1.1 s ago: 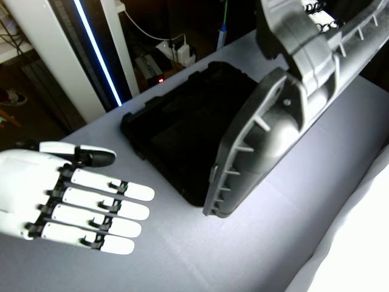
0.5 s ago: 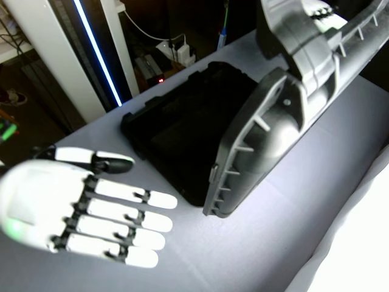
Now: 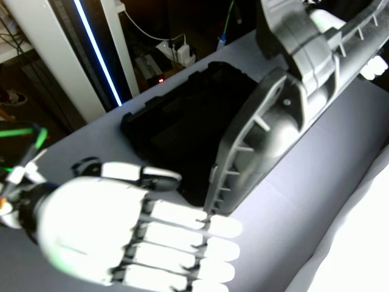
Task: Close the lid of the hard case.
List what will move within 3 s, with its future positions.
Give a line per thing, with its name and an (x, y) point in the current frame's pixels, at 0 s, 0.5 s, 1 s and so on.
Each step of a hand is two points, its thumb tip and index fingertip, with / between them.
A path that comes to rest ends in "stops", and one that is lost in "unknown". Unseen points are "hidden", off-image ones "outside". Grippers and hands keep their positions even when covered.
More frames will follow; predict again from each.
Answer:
black hard case lid: (299, 102) (292, 100) (257, 94) (214, 102) (212, 111) (211, 119) (210, 124)
left robot hand: (180, 181)/(241, 228) (185, 162)/(250, 213) (170, 131)/(234, 165) (142, 122)/(202, 137) (129, 129)/(180, 150) (116, 136)/(157, 163) (108, 140)/(143, 172)
right robot hand: (310, 68)/(368, 77) (315, 76)/(369, 86) (303, 61)/(357, 66) (272, 50)/(324, 56) (270, 44)/(322, 44) (267, 37)/(319, 33) (265, 33)/(318, 26)

